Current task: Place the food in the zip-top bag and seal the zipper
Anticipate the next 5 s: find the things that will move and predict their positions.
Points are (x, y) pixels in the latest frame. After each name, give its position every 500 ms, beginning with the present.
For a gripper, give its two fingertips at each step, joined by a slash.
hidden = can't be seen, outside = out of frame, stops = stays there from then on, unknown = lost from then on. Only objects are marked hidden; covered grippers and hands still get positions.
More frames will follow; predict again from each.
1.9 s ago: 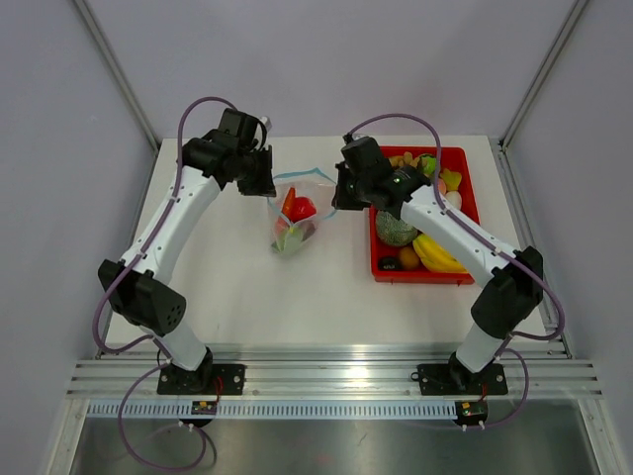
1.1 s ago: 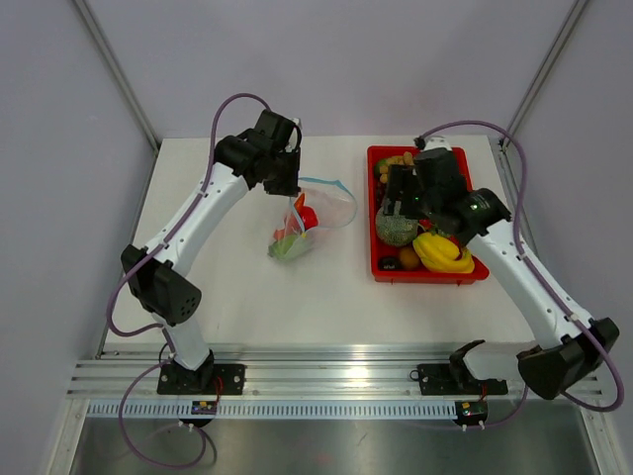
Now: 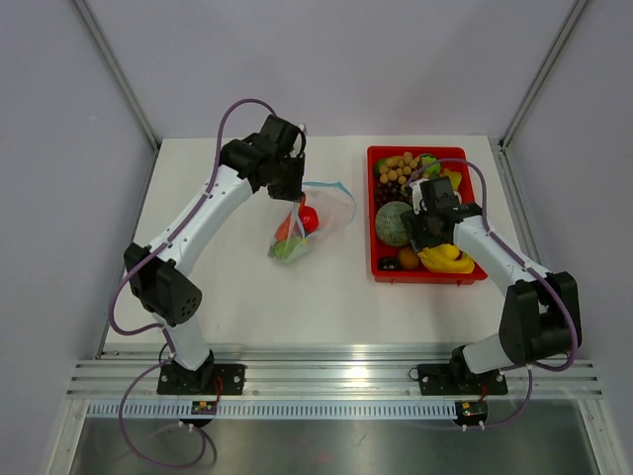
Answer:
yellow banana bunch: (442, 254) (442, 256) (441, 243) (418, 200) (346, 164) (335, 187) (324, 207) (315, 230) (313, 232) (315, 225) (310, 230)
orange carrot: (291, 220) (291, 220) (291, 221) (291, 221) (291, 223) (291, 223) (291, 225) (292, 227) (292, 228) (308, 217) (303, 238)
red tomato: (307, 220) (307, 220) (307, 220) (307, 220) (308, 221) (308, 222) (309, 222) (311, 223) (312, 222) (323, 217) (320, 230)
green leafy vegetable: (288, 248) (288, 248) (288, 249) (288, 249) (289, 250) (289, 250) (289, 250) (291, 252) (291, 252) (305, 252) (303, 263)
robot's right gripper: (416, 247)/(437, 239) (421, 247)/(430, 244) (429, 223)/(438, 220) (410, 179)/(419, 180) (361, 146)/(363, 149) (353, 167)/(354, 171) (338, 198)/(342, 201) (317, 206)/(332, 209) (345, 212)/(366, 216) (348, 234)/(348, 234) (324, 210)/(324, 210)

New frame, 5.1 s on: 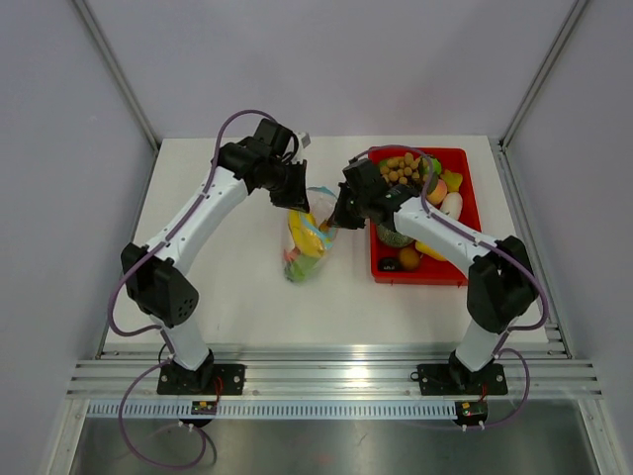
clear zip-top bag: (310, 233) (324, 215) (325, 214) (335, 225) (329, 221) (321, 219) (321, 220) (318, 222) (299, 231) (293, 234) (302, 237)
yellow banana bunch: (308, 234) (321, 225) (325, 226) (337, 238) (328, 237) (325, 236) (323, 236) (314, 237) (288, 242) (284, 245) (292, 249)
orange carrot: (299, 247) (320, 210) (324, 206) (328, 221) (322, 215) (321, 214) (320, 216) (313, 222) (291, 233) (286, 235) (298, 241)
red tomato: (318, 237) (331, 209) (332, 204) (338, 218) (338, 213) (340, 220) (338, 221) (331, 229) (308, 251) (303, 254) (315, 259)
green leafy vegetable: (301, 267) (315, 252) (309, 247) (327, 255) (329, 258) (328, 260) (326, 262) (308, 264) (261, 263) (257, 266) (266, 270)
robot's left gripper: (309, 209)/(309, 209) (304, 205)/(304, 205) (324, 186)/(324, 186) (323, 216)/(338, 218) (293, 223)/(308, 227) (272, 249)/(296, 254) (291, 238)/(299, 240) (297, 212)/(297, 212) (293, 208)/(293, 208) (293, 213)/(293, 213) (291, 218)/(291, 218)
robot's right gripper: (330, 223)/(330, 223) (338, 214)/(338, 214) (341, 206)/(341, 206) (334, 218)/(338, 220) (339, 211)/(339, 211) (333, 209)/(333, 209) (331, 209)/(331, 209) (321, 201)/(338, 205) (343, 211)/(359, 195) (326, 215)/(337, 194) (319, 194)/(333, 171)

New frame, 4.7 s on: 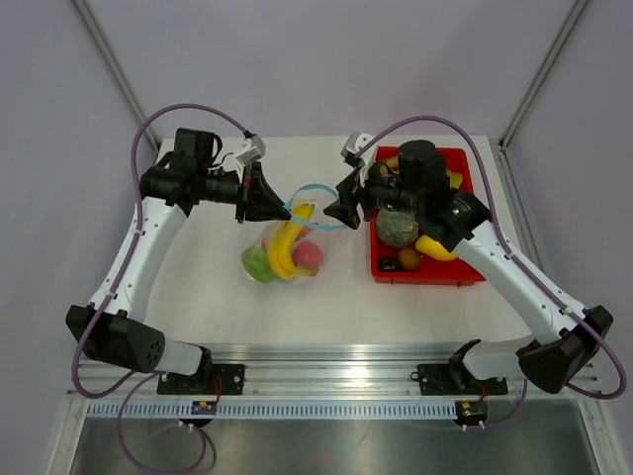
clear zip-top bag: (295, 235) (306, 239) (310, 239) (329, 242) (330, 237) stops
yellow banana bunch: (286, 245) (295, 251) (299, 250) (315, 247) stops
orange carrot: (288, 237) (303, 243) (312, 241) (318, 231) (324, 227) (326, 226) (326, 226) (326, 226) (326, 226) (328, 225) (330, 234)
red tomato: (307, 255) (320, 261) (326, 259) (335, 230) (336, 229) (336, 229) (336, 229) (336, 229) (336, 229) (337, 228) (339, 238)
green leafy vegetable: (258, 264) (269, 273) (274, 267) (294, 250) (298, 250) (300, 251) (301, 251) (302, 251) (302, 251) (302, 253) (298, 258)
robot's left gripper: (292, 214)/(292, 215) (291, 217)/(291, 218) (290, 218)/(290, 219) (294, 205)/(294, 224) (281, 227)/(291, 249) (287, 216)/(302, 238) (301, 228)/(310, 244) (304, 241)/(313, 259) (310, 236)/(317, 249) (317, 243)/(317, 243) (309, 233)/(309, 233)
robot's right gripper: (325, 209)/(336, 188) (318, 191)/(331, 169) (312, 205)/(316, 192) (314, 215)/(314, 215) (314, 208)/(314, 208) (313, 206)/(313, 206) (313, 206)/(313, 206) (312, 207)/(312, 207) (312, 207)/(312, 207) (312, 209)/(315, 205) (333, 200)/(342, 179)

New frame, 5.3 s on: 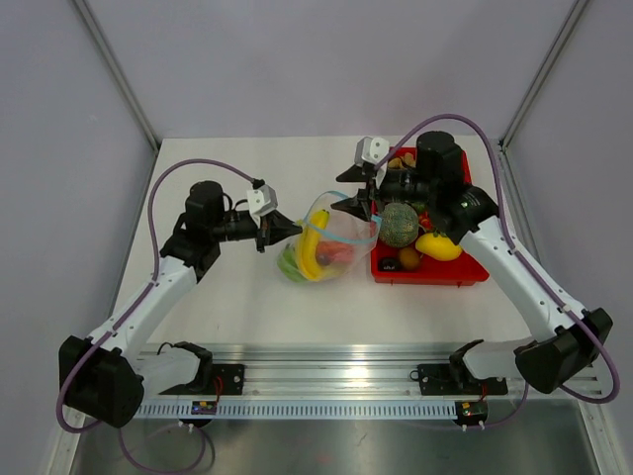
clear zip-top bag: (330, 239) (328, 242) (329, 244) (330, 245) (332, 248) (332, 251) (333, 253) (336, 252) (334, 253) (321, 246) (315, 235)
yellow banana bunch: (312, 248) (309, 254) (309, 256) (309, 257) (310, 258) (312, 261) (314, 263) (317, 260) (315, 261) (304, 250) (298, 238)
orange carrot: (331, 247) (329, 251) (329, 253) (330, 255) (334, 255) (337, 255) (337, 255) (338, 256) (336, 257) (324, 249) (319, 239)
red tomato: (341, 252) (340, 257) (340, 259) (341, 261) (343, 262) (345, 262) (347, 262) (348, 263) (347, 266) (340, 264) (336, 255)
green leafy vegetable: (292, 263) (288, 265) (288, 264) (288, 264) (290, 261) (292, 263) (296, 268) (300, 266) (298, 266) (288, 249) (286, 234)
robot's left gripper: (303, 229)/(303, 229) (303, 229)/(303, 229) (302, 229)/(302, 229) (302, 230)/(302, 230) (301, 230)/(301, 230) (300, 231)/(300, 231) (295, 219)/(300, 241) (311, 227)/(313, 237) (309, 232)/(309, 232) (287, 211)/(287, 211) (272, 196)/(272, 196)
robot's right gripper: (331, 205)/(336, 180) (307, 216)/(306, 195) (304, 230)/(301, 214) (296, 226)/(295, 222) (300, 225)/(300, 225) (305, 228)/(305, 228) (311, 228)/(311, 228) (308, 225)/(308, 225) (310, 226)/(310, 226) (329, 218)/(329, 218) (343, 219)/(343, 219)

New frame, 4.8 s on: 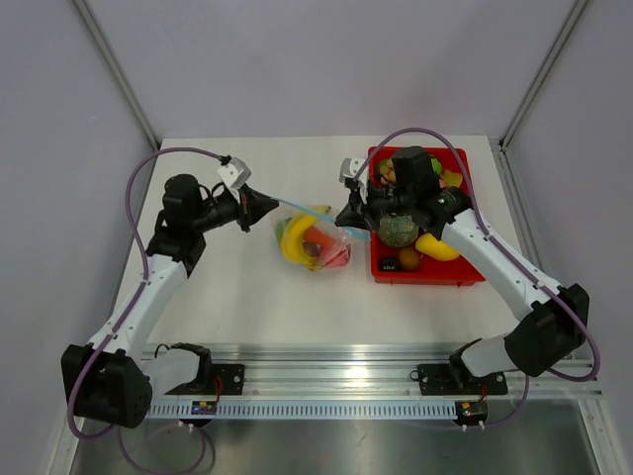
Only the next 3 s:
clear zip-top bag: (315, 236) (315, 235) (313, 233) (298, 202) (295, 203) (271, 221) (268, 224)
yellow banana bunch: (299, 237) (297, 238) (299, 235) (284, 208) (285, 202) (261, 211) (258, 212)
orange carrot: (318, 238) (319, 240) (319, 237) (306, 210) (305, 200) (286, 217) (283, 219)
red tomato: (336, 254) (335, 257) (337, 255) (320, 226) (321, 216) (304, 230) (301, 232)
green leafy vegetable: (286, 233) (287, 235) (289, 233) (272, 206) (285, 190) (294, 193) (293, 194)
robot's left gripper: (277, 201)/(277, 201) (270, 195)/(270, 195) (266, 193)/(266, 193) (263, 181)/(263, 181) (231, 137)/(261, 148) (214, 157)/(246, 160) (224, 223)/(253, 218)
robot's right gripper: (337, 220)/(337, 220) (350, 221)/(350, 221) (363, 226)/(363, 226) (354, 213)/(354, 213) (314, 205)/(318, 194) (324, 223)/(349, 202) (381, 216)/(417, 218)

